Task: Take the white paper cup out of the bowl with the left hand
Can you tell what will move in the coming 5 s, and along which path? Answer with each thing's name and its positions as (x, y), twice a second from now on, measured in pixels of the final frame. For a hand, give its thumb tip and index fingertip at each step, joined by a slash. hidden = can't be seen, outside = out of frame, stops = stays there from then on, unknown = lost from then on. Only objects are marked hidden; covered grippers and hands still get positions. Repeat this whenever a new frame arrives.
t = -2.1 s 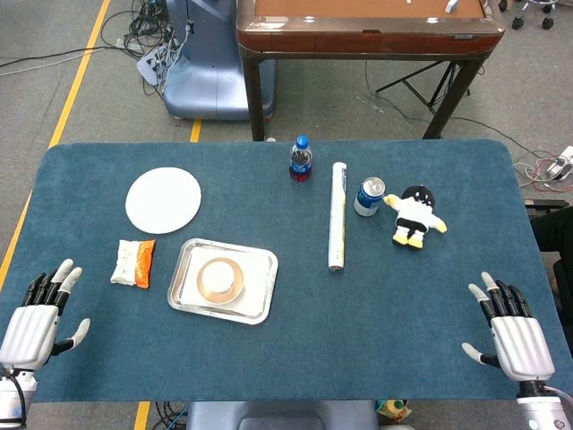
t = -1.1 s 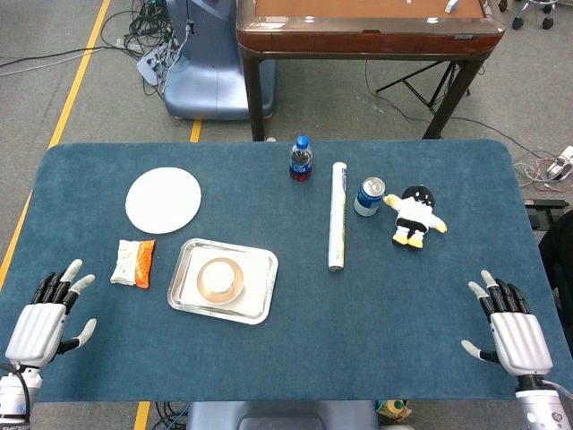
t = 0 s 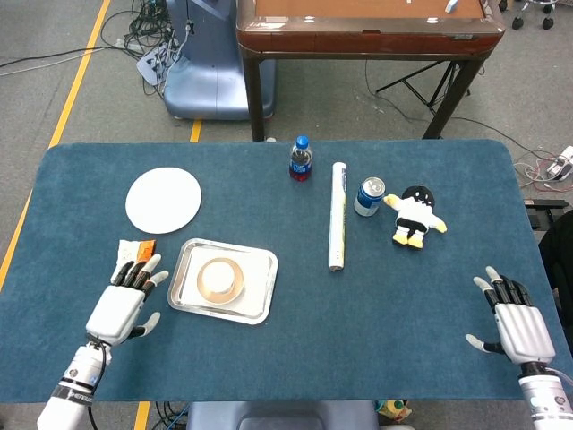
left hand: (158, 314)/(167, 273) (184, 312)/(193, 271) (205, 310)/(218, 272) (211, 303)/(222, 270) (209, 302)/(220, 273) (206, 300)/(216, 274) (203, 302)/(212, 279) (203, 302)/(209, 286) (206, 301)/(208, 290) stops

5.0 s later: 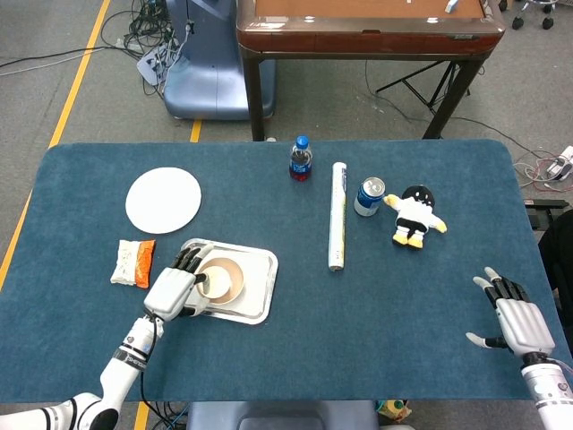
white paper cup: (214, 282) (211, 281) (206, 278) (185, 271) (145, 266) (127, 280) (138, 297) (145, 301) (147, 305) (149, 309) (147, 311)
left hand: (207, 298)/(206, 291) (206, 297)/(203, 292) (202, 294)/(198, 288) (182, 286)/(178, 281) (146, 280)/(141, 275) (126, 295)/(120, 290) (137, 313)/(132, 308) (145, 315)/(139, 312) (146, 320)/(141, 315) (144, 326)/(145, 312) (138, 333)/(146, 298)
right hand: (467, 334)/(475, 279) (466, 334)/(473, 278) (466, 334)/(473, 278) (466, 333)/(473, 278) (465, 333)/(472, 278) (460, 338)/(464, 280) (455, 342)/(457, 285) (454, 344)/(456, 286) stops

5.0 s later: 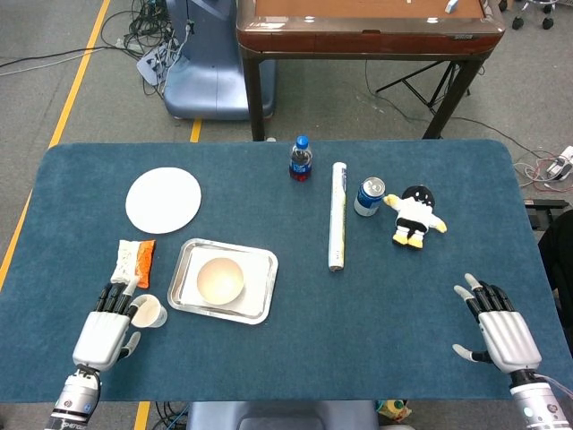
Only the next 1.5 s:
left hand: (138, 333)/(146, 298) (107, 331)/(109, 290) (82, 325)/(79, 282) (77, 321)/(73, 279)
right hand: (454, 347)/(456, 288) (458, 343)/(462, 284) (462, 339)/(468, 281) (462, 339)/(468, 281)

